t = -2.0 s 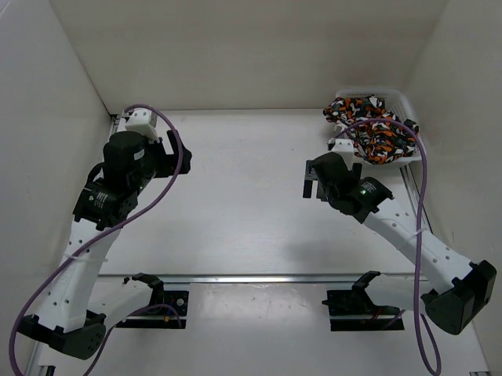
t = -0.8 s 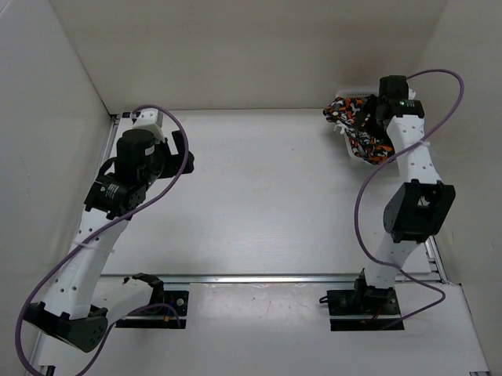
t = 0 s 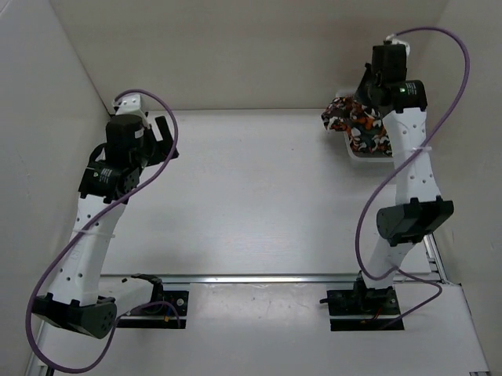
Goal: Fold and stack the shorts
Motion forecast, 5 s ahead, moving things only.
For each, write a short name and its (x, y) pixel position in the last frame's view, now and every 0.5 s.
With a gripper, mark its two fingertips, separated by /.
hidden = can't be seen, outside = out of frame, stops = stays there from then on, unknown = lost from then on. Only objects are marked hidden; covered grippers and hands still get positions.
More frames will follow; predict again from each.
orange camouflage shorts: (365, 124) (308, 175) (285, 201) (284, 202) (284, 202) (247, 173) (242, 169) (242, 168) (242, 170) (246, 160) (249, 172)
robot's left gripper: (145, 150)/(174, 143) (117, 157)/(146, 144) (167, 178)/(191, 170) (208, 177)/(230, 174) (225, 175)/(225, 175) (188, 139)/(193, 137) (147, 171)/(169, 162) (162, 218)/(179, 203) (175, 207)/(175, 207) (176, 196)/(176, 196) (170, 175)/(170, 175)
robot's right gripper: (362, 97)/(362, 97) (248, 158)/(253, 155) (278, 202)/(300, 204) (297, 234)/(316, 252) (299, 233)/(317, 253) (306, 224)/(312, 229) (303, 221)/(319, 233) (302, 225)/(316, 237) (297, 222)/(310, 236) (298, 196)/(298, 196) (322, 184)/(322, 184)

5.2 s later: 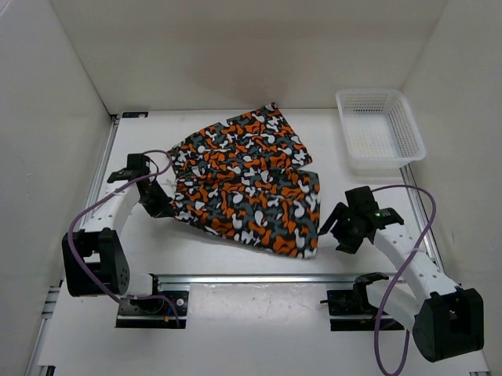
orange camouflage shorts: (249, 185) (249, 190) (249, 188) (252, 182) (257, 178) (261, 182) (261, 182) (257, 167) (257, 155) (279, 159) (290, 170)
robot's left gripper: (175, 214)/(175, 214) (175, 210)/(175, 210) (175, 210)/(175, 210) (189, 211)/(189, 211) (205, 210)/(205, 210) (206, 210)/(206, 210) (206, 208)/(206, 208) (205, 203)/(205, 203) (191, 132)/(191, 132) (185, 125)/(185, 125) (198, 134)/(198, 134)
robot's right gripper: (319, 233)/(336, 246) (309, 250)/(321, 266) (305, 256)/(312, 265) (318, 207)/(318, 207) (323, 218)/(333, 227) (324, 241)/(332, 251) (324, 242)/(328, 248) (334, 236)/(334, 236) (369, 142)/(369, 142) (449, 105)/(449, 105) (428, 56)/(428, 56)

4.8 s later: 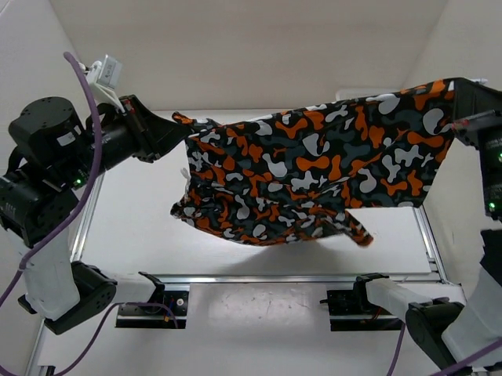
orange camouflage shorts: (302, 166) (275, 176) (253, 179) (247, 173) (253, 158) (286, 136) (271, 167) (271, 178) (253, 171) (245, 182) (234, 200)
robot's left gripper: (189, 127)/(189, 127) (204, 128)/(204, 128) (187, 134)/(187, 134) (182, 133)/(182, 133) (177, 105)/(177, 105) (143, 120)/(143, 120) (156, 117)/(156, 117) (204, 121)/(204, 121) (192, 120)/(192, 120) (181, 127)/(181, 127) (164, 151)/(164, 151)
robot's right gripper: (461, 77)/(461, 77) (355, 57)/(355, 57) (307, 107)/(307, 107) (297, 123)/(297, 123) (340, 85)/(340, 85) (438, 75)/(438, 75) (395, 34)/(395, 34) (318, 86)/(318, 86) (316, 87)/(316, 87) (284, 137)/(284, 137) (263, 237)/(263, 237)

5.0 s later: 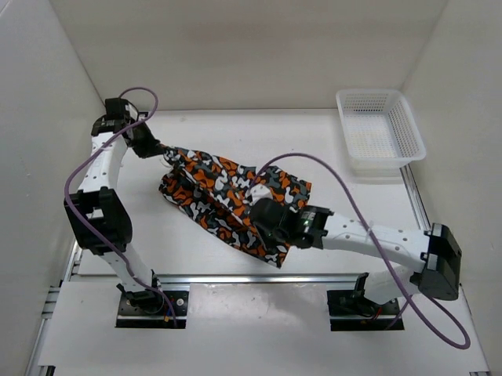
orange camouflage shorts: (234, 200) (236, 206) (237, 209) (238, 209) (237, 201) (235, 193) (230, 194) (228, 194) (252, 200) (256, 207) (249, 211)
robot's left gripper: (164, 152)/(164, 152) (145, 191)/(164, 176) (146, 199)/(164, 184) (161, 199)/(163, 197) (159, 211)/(166, 204) (153, 222)/(169, 205) (156, 205)/(157, 205) (158, 170)/(158, 170) (207, 175)/(207, 175) (192, 192)/(192, 192) (184, 187)/(185, 187)
robot's right gripper: (263, 237)/(263, 237) (259, 261)/(270, 254) (271, 241)/(294, 237) (286, 235)/(303, 243) (288, 212)/(288, 212) (283, 184)/(307, 190) (294, 174)/(318, 180) (304, 180)/(329, 188) (291, 194)/(292, 194) (246, 192)/(246, 192) (232, 199)/(232, 199)

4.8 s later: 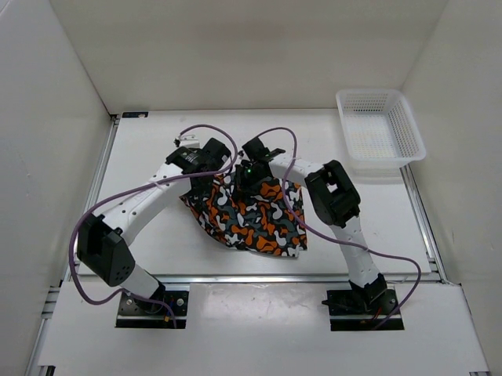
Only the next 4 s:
orange camouflage shorts: (249, 211) (249, 211) (249, 211) (249, 210) (252, 209) (256, 210) stops
robot's left gripper: (187, 191)/(187, 191) (184, 186)/(185, 185) (185, 185)/(186, 185) (184, 182)/(184, 182) (196, 173)/(197, 173) (255, 186)/(255, 186) (268, 205)/(281, 211) (243, 176)/(260, 176) (242, 192)/(242, 192)
robot's right gripper: (232, 200)/(232, 200) (251, 180)/(252, 181) (234, 221)/(234, 221) (272, 184)/(288, 189) (294, 212)/(299, 214) (290, 212)/(290, 212) (292, 211)/(292, 211) (312, 212)/(313, 213) (281, 188)/(281, 188)

